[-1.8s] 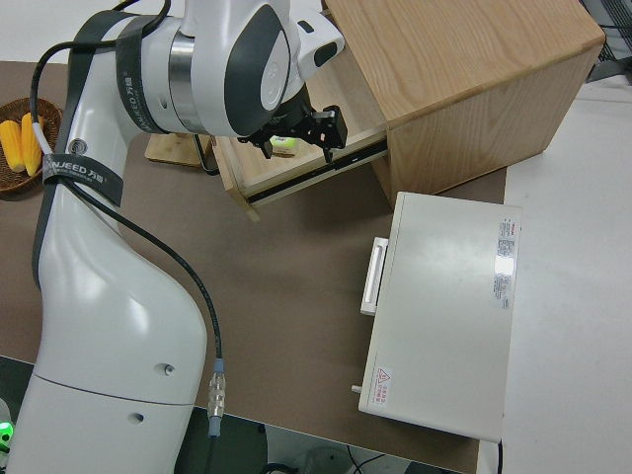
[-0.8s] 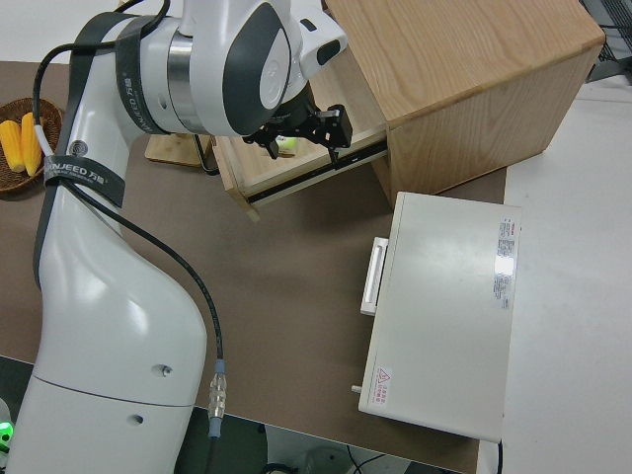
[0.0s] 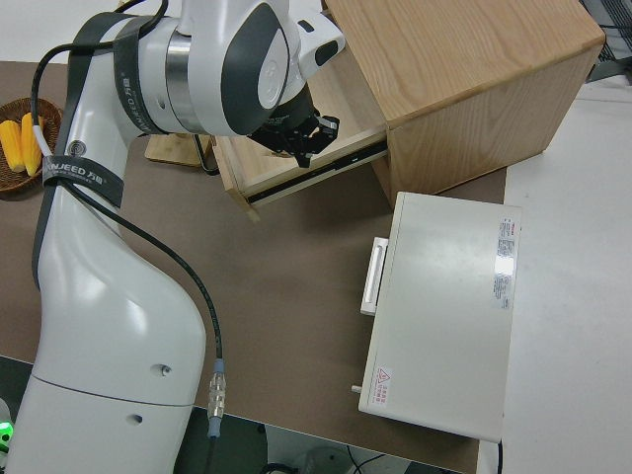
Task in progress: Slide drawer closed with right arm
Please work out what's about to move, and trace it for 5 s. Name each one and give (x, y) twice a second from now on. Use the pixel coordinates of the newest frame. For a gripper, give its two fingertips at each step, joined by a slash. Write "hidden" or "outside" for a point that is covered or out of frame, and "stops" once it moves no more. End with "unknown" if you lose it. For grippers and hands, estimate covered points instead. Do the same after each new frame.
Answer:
wooden drawer with black handle: (292, 112) (292, 112) (292, 112) (292, 112) (292, 112) (292, 112) (292, 112) (293, 112) (305, 107) (322, 99) (346, 89)
green tissue pack: hidden hidden (284, 133) (284, 133) (284, 133) (284, 133) (284, 133) (285, 133) (297, 128) (314, 121) hidden
black robot gripper: (300, 166)/(306, 167) (248, 165)/(253, 166) (199, 165)/(204, 166) (174, 164)/(179, 164) (150, 163)/(154, 163) (138, 160)/(142, 160) (154, 155)/(158, 155) (172, 148)/(176, 148) (189, 141)/(193, 140) (207, 133)/(211, 132) (233, 129)/(237, 129)

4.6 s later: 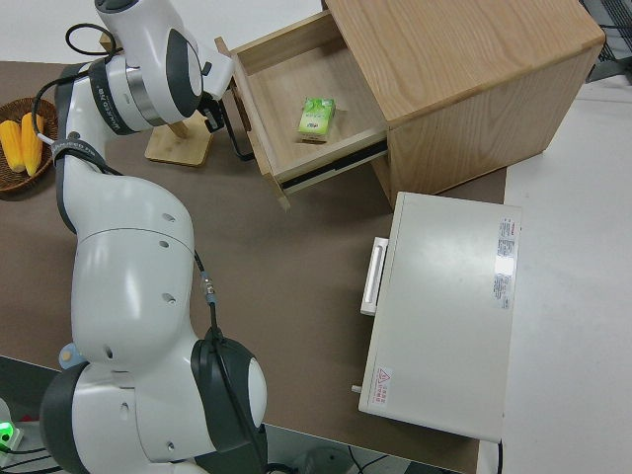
wooden drawer with black handle: (325, 98) (351, 87) (377, 76) (403, 66) (425, 57) (429, 55) (432, 54) (434, 53) (434, 52) (437, 51) (440, 50)
black robot gripper: (210, 131)/(214, 130) (239, 129)/(243, 128) (268, 127)/(272, 126) (297, 125)/(301, 125) (323, 127)/(327, 127) (329, 129)/(333, 129) (331, 130)/(335, 130) (334, 131)/(338, 131) (337, 133)/(341, 133) (344, 135)/(348, 135) (351, 137)/(355, 137)

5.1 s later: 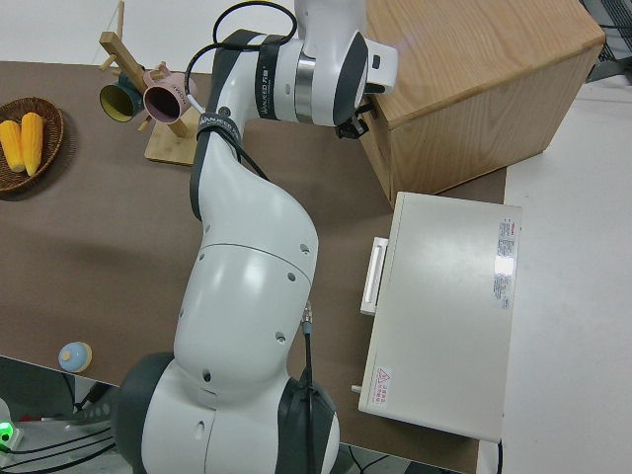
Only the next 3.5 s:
black robot gripper: (352, 137)/(355, 137) (326, 138)/(330, 138) (301, 139)/(305, 140) (283, 145)/(288, 146) (270, 153)/(275, 154) (278, 166)/(282, 167) (286, 172)/(302, 174) (276, 163)/(320, 166)

